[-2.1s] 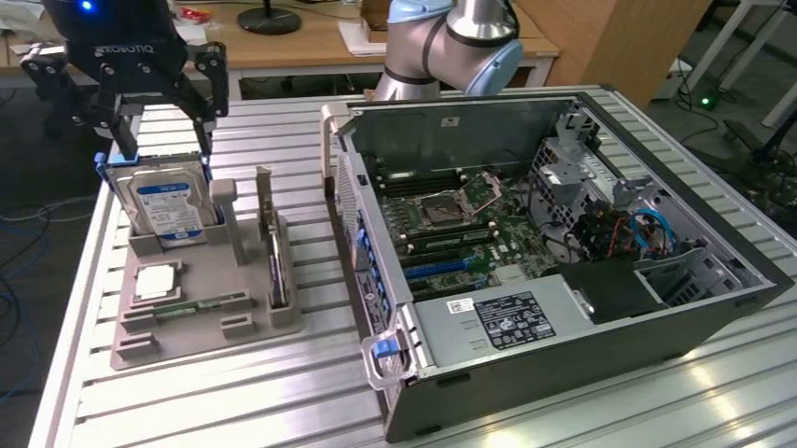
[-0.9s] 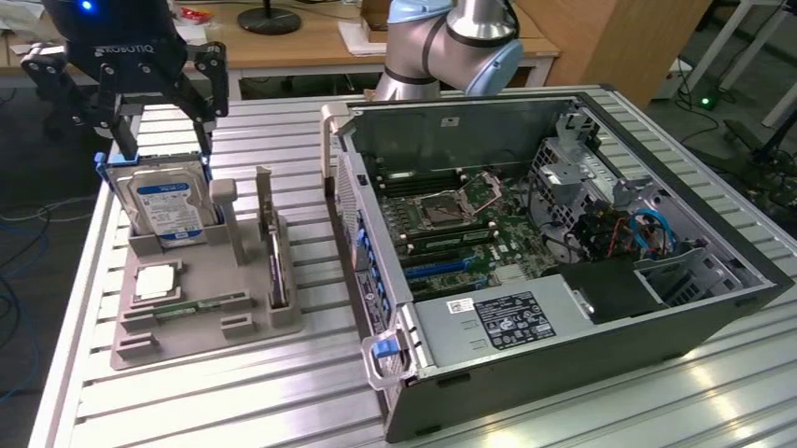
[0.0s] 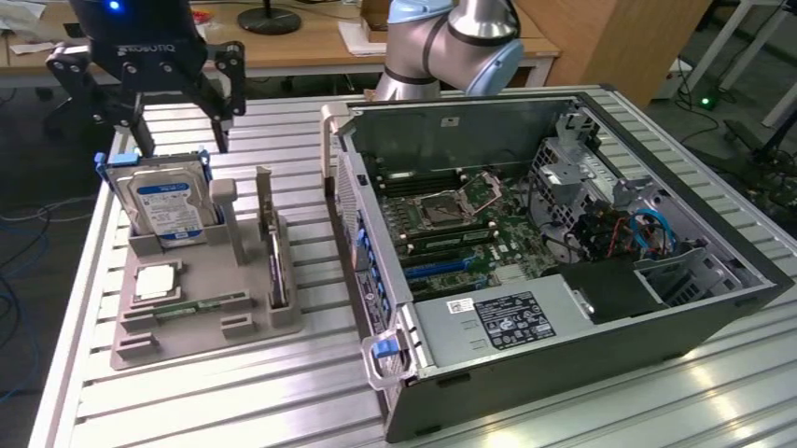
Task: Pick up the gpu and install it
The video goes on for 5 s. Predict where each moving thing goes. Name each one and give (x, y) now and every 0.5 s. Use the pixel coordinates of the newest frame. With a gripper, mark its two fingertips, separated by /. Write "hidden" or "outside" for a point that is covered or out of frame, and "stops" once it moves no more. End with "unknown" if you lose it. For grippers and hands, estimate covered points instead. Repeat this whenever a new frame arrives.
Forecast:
gripper: (219, 149)/(152, 153) (234, 148)/(167, 152) (248, 147)/(182, 150) (254, 146)/(190, 150) (255, 146)/(190, 150) (255, 145)/(190, 150) (257, 145)/(193, 150) (258, 147)/(193, 152) stops

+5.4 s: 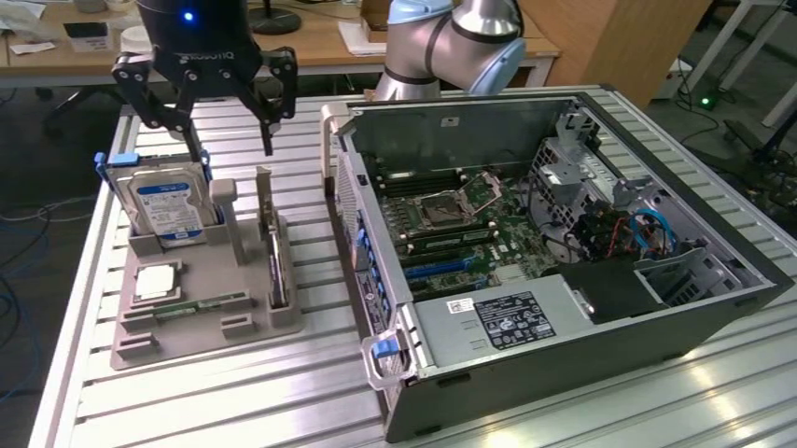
gripper: (265, 152)/(201, 157) (279, 151)/(216, 156) (288, 152)/(226, 158) (291, 157)/(229, 163) (292, 160)/(231, 166) (292, 160)/(231, 166) (290, 161)/(228, 167) (280, 166)/(218, 169) stops

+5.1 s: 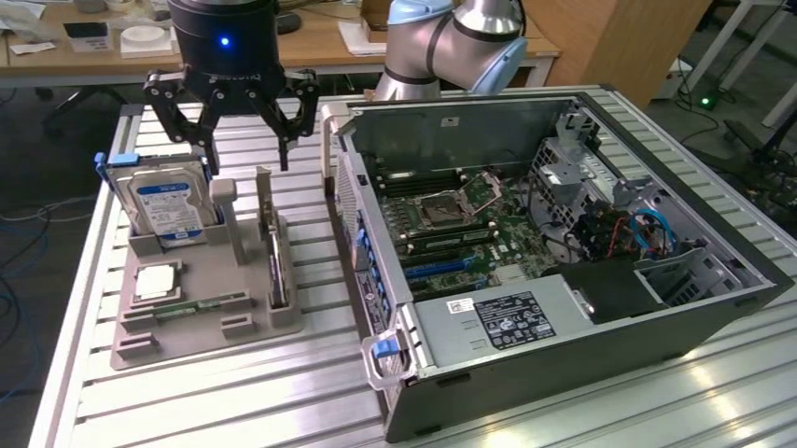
gripper: (281, 167)/(218, 170) (281, 173)/(219, 176) (282, 180)/(221, 184) (286, 186)/(225, 191) (287, 191)/(227, 198) (287, 197)/(229, 205) (288, 203)/(230, 211) (290, 206)/(233, 215) (291, 211)/(235, 219) (291, 216)/(236, 225) (292, 221)/(237, 230)

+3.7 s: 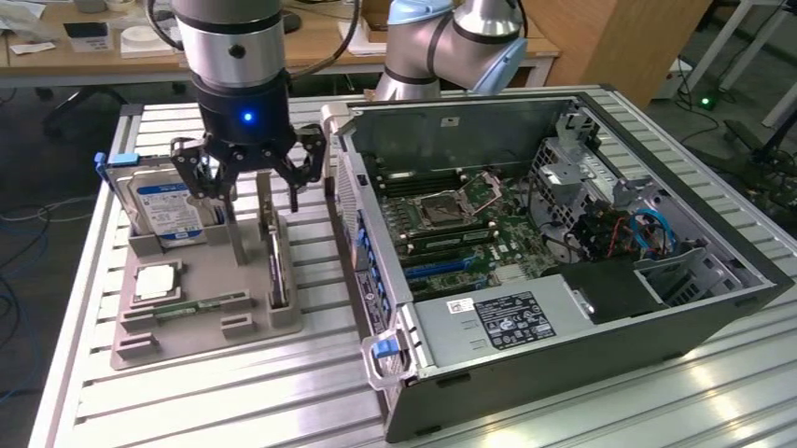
gripper: (290, 208)/(234, 216) (291, 213)/(235, 221) (291, 218)/(236, 227) (292, 224)/(238, 232) (292, 229)/(239, 237) (293, 233)/(240, 242) (293, 239)/(241, 247) (292, 243)/(241, 252) (293, 248)/(242, 257) stops

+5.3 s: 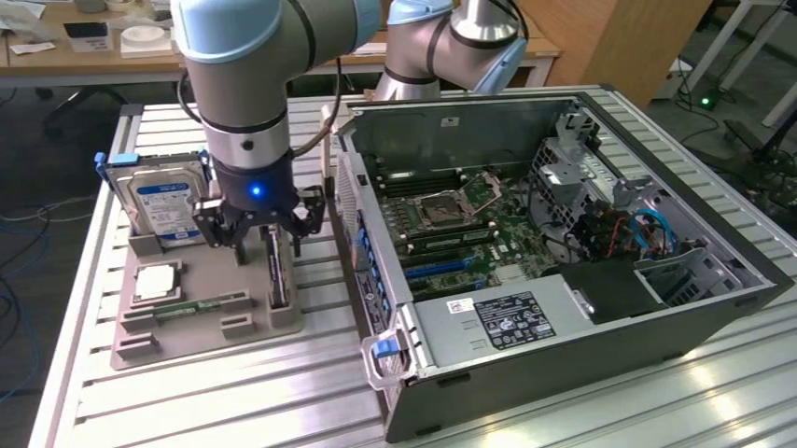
gripper: (294, 254)/(244, 260) (295, 258)/(246, 264) (296, 260)/(247, 266) (297, 264)/(248, 269) (297, 264)/(248, 269) (294, 265)/(251, 269) (288, 267)/(259, 270) stops

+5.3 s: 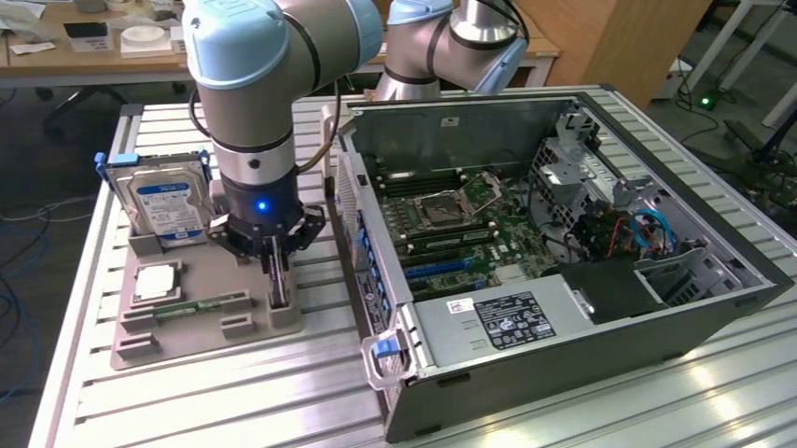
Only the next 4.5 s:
slim graphics card: (273, 245) (273, 245) (273, 245) (273, 245) (272, 244) (271, 239) (270, 234) (268, 229) (267, 224) (266, 220)
gripper: (284, 267)/(266, 269) (283, 267)/(267, 269) (282, 268)/(268, 269) (282, 268)/(268, 269) (282, 267)/(268, 269) (282, 263)/(267, 264) (281, 256)/(266, 258) (280, 251)/(265, 252) (279, 246)/(264, 248) (278, 241)/(263, 243)

